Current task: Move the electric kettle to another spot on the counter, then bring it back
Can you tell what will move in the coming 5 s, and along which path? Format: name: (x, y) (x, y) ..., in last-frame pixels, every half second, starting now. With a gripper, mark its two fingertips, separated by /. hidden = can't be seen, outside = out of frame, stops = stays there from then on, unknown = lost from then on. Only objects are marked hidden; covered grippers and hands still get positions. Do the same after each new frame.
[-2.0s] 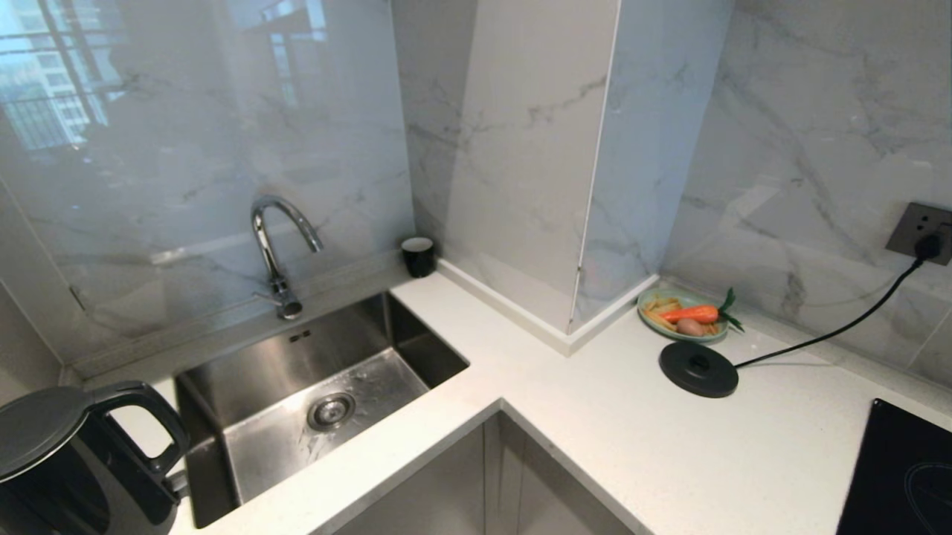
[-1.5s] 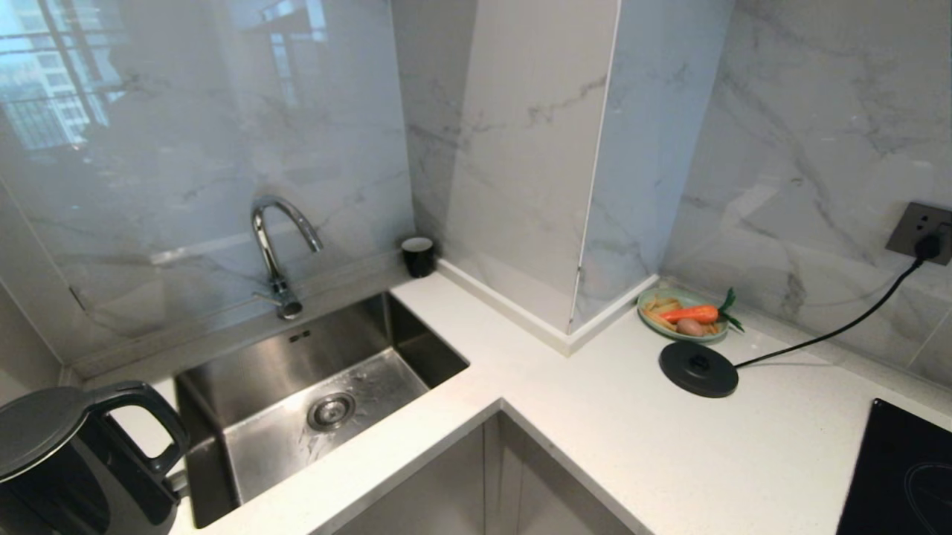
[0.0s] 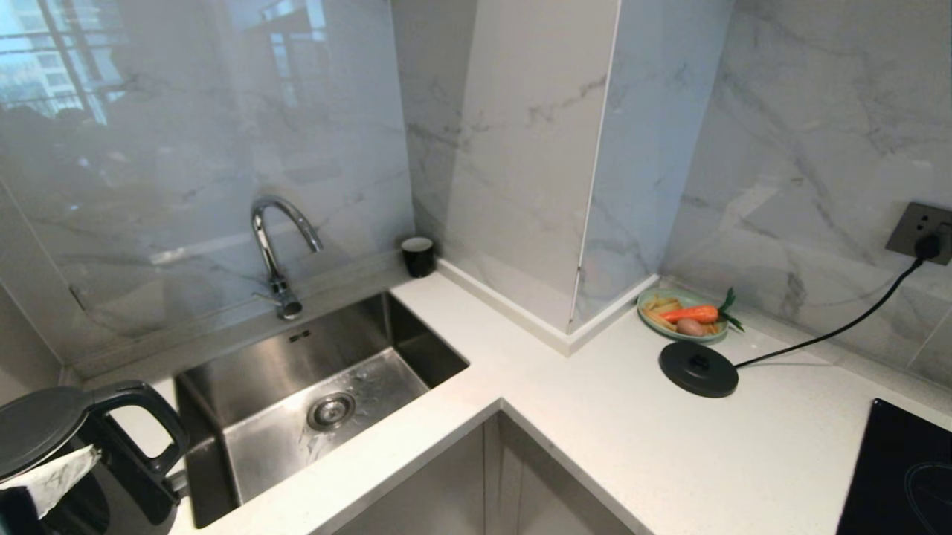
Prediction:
robot's left gripper: (90, 441)/(94, 440) (215, 430)/(218, 429) (214, 428)/(217, 427) (188, 428)/(191, 427) (178, 437)/(201, 428) (144, 439)/(210, 411) (148, 439)/(226, 404) (149, 441)/(229, 403) (157, 439)/(238, 403) (149, 419)/(229, 384) (146, 410)/(225, 375)

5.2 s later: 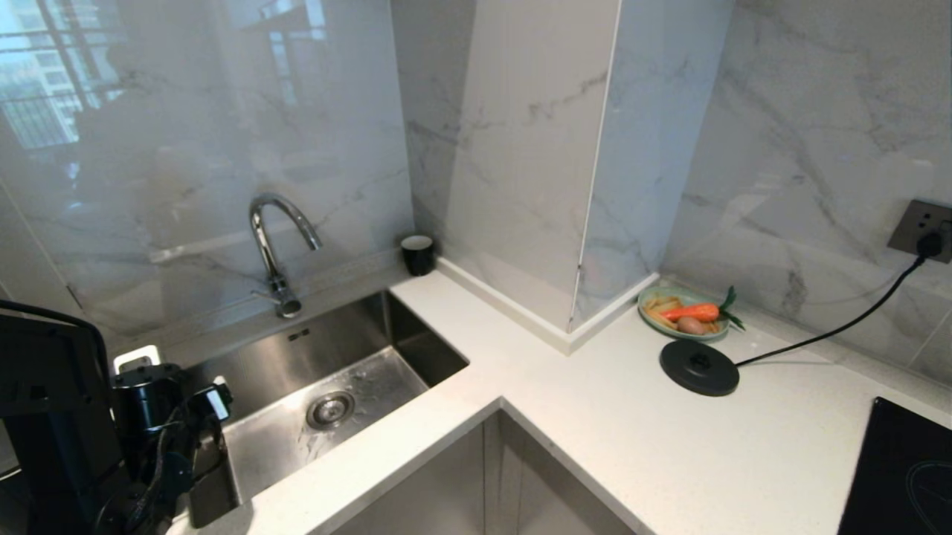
black electric kettle: (86, 464) (87, 463) (95, 456) (109, 443) (138, 419) (153, 404) (157, 407) (161, 404) (165, 401) (170, 398) (197, 392)
robot's left gripper: (151, 408)/(223, 377) (174, 395)/(191, 388) (172, 391)/(190, 384) (179, 368)/(199, 361) (210, 344)/(231, 338) (237, 325)/(257, 321) (245, 331)/(266, 327) (243, 327)/(265, 323) (245, 325)/(267, 321) (249, 325)/(271, 321) (276, 320)/(298, 317)

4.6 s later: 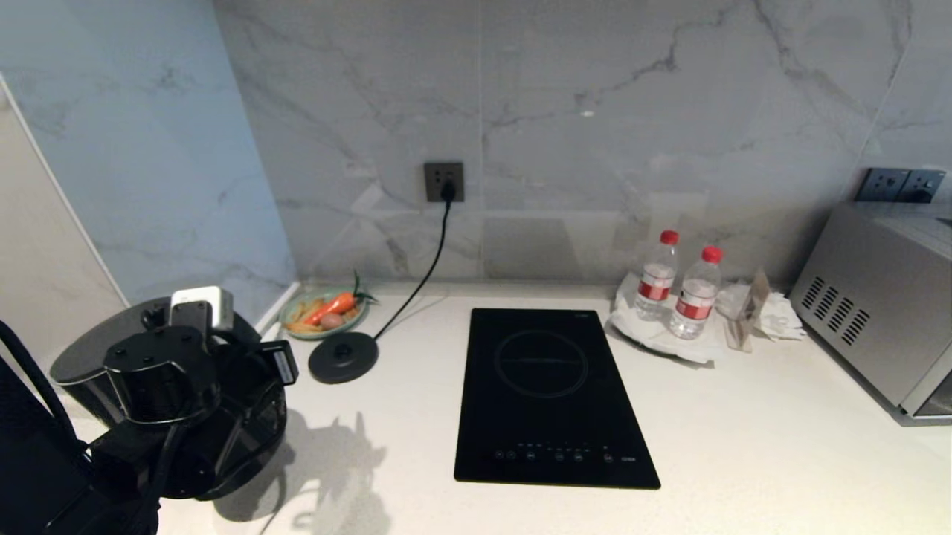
black electric kettle: (173, 397) (202, 391) (217, 395) (238, 381) (260, 367) (282, 352) (320, 334) (334, 331) (327, 336) (320, 340) (321, 342)
robot's left gripper: (250, 325)/(272, 321) (285, 319)/(307, 316) (295, 323)/(317, 321) (295, 323)/(317, 321) (310, 314)/(331, 312) (350, 285)/(370, 283) (381, 276)/(399, 275) (384, 276)/(400, 274) (379, 283)/(394, 282) (375, 289)/(390, 288) (365, 295)/(392, 293)

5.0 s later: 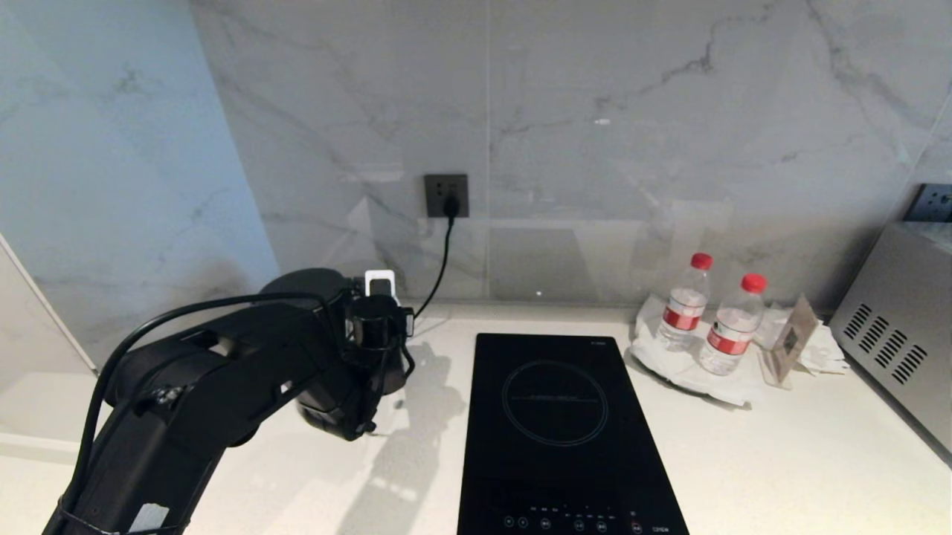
black electric kettle: (321, 342) (319, 342) (317, 342) (315, 342) (315, 342) (315, 342) (310, 337) (305, 332) (299, 327) (291, 322) (290, 321)
robot's left gripper: (365, 295)/(392, 293) (352, 307)/(398, 304) (347, 318)/(401, 315) (371, 330)/(429, 330) (373, 360)/(434, 365) (391, 379)/(452, 382) (408, 390)/(467, 388) (413, 406)/(474, 409) (414, 402)/(476, 405) (421, 374)/(483, 371) (406, 356)/(464, 347)

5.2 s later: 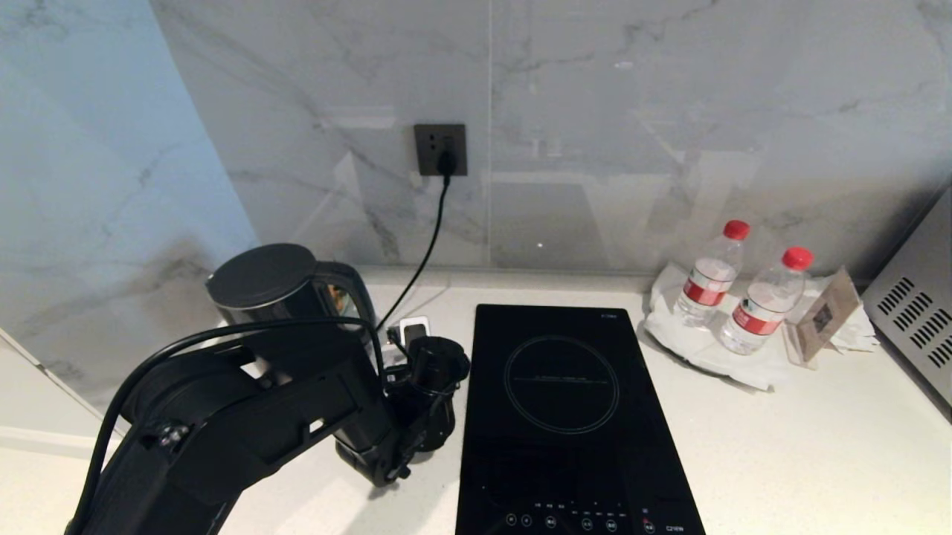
robot's left gripper: (398, 355)/(456, 344) (397, 348)/(457, 335) (386, 345)/(444, 331) (381, 351)/(437, 337) (380, 359)/(436, 346) (379, 364)/(436, 352) (378, 368)/(434, 356) (378, 353)/(437, 340) (356, 346)/(415, 330) (351, 352)/(408, 336) (358, 354)/(416, 340)

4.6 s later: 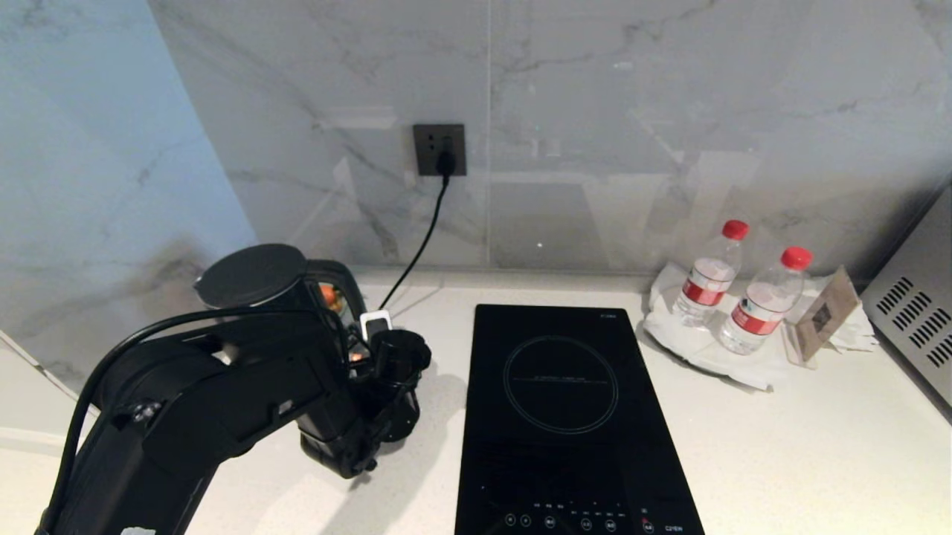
robot's left gripper: (351, 353)/(409, 338) (363, 354)/(422, 340) (379, 366)/(438, 355) (365, 359)/(421, 347) (354, 351)/(411, 338) (361, 361)/(419, 348) (370, 376)/(432, 366) (349, 345)/(416, 331) (337, 315)/(405, 300) (327, 291)/(393, 275) (319, 280)/(384, 263)

